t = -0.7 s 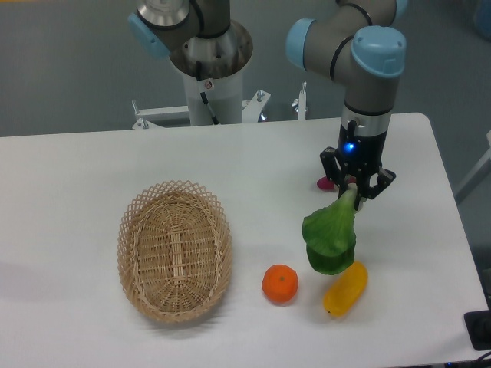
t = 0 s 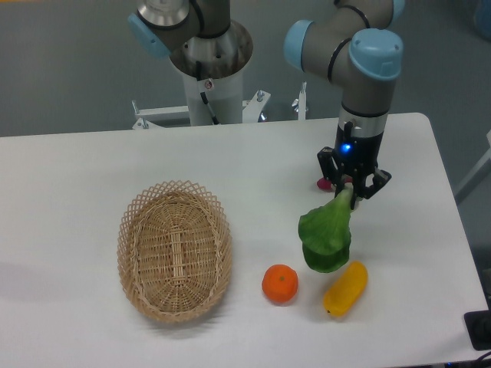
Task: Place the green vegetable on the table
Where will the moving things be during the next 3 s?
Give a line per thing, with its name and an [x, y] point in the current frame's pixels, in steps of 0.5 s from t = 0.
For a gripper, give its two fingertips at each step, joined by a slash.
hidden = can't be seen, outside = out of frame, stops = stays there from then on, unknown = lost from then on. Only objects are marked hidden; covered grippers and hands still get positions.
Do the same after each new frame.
green bok choy: [326, 233] [307, 232] [289, 232] [289, 234] stops
black robot gripper: [338, 195]/[354, 205] [325, 197]/[338, 209] [312, 201]/[323, 214] [314, 197]/[335, 218] [325, 194]/[358, 221] [364, 190]/[409, 213] [390, 166]/[440, 189]

